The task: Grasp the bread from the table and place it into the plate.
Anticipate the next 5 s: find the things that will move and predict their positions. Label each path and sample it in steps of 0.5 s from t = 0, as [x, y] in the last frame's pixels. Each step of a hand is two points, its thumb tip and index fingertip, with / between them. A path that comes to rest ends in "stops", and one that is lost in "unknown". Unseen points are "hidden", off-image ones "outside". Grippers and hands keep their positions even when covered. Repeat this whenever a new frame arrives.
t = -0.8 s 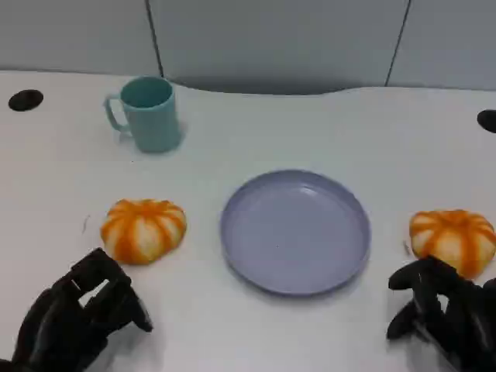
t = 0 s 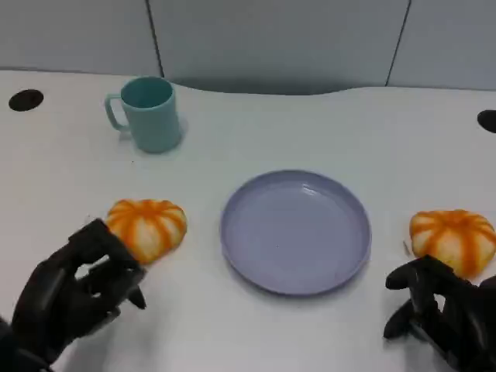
orange striped bread roll: [144, 231] [144, 231] [144, 231] [143, 231] [148, 224] [164, 189] [181, 154] [215, 176] [254, 212] [280, 242] [284, 255]
hand on the left: [143, 306]/[139, 270] [139, 280]/[156, 225] [138, 259]/[171, 191] [151, 253]/[177, 200] [164, 239]/[179, 199] [188, 194]/[189, 166] [212, 149]/[199, 132] [240, 172]/[242, 154] [269, 212]/[292, 189] [296, 233]/[333, 184] [288, 191]/[307, 124]
hand on the right: [385, 336]/[387, 284] [381, 333]/[383, 283] [378, 333]/[380, 282] [379, 338]/[382, 287] [380, 339]/[383, 289] [380, 338]/[383, 288] [380, 336]/[383, 286] [378, 335]/[381, 285] [375, 334]/[378, 285] stops

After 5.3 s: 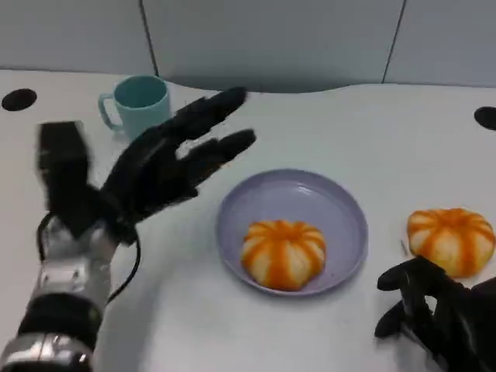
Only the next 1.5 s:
hand on the left: [254, 136]/[245, 91] [220, 198]/[202, 153] [185, 260]/[159, 215] [157, 310]/[125, 264]
hand on the right: [376, 335]/[378, 286] [379, 338]/[381, 288] [381, 340]/[383, 290] [384, 343]/[385, 292]

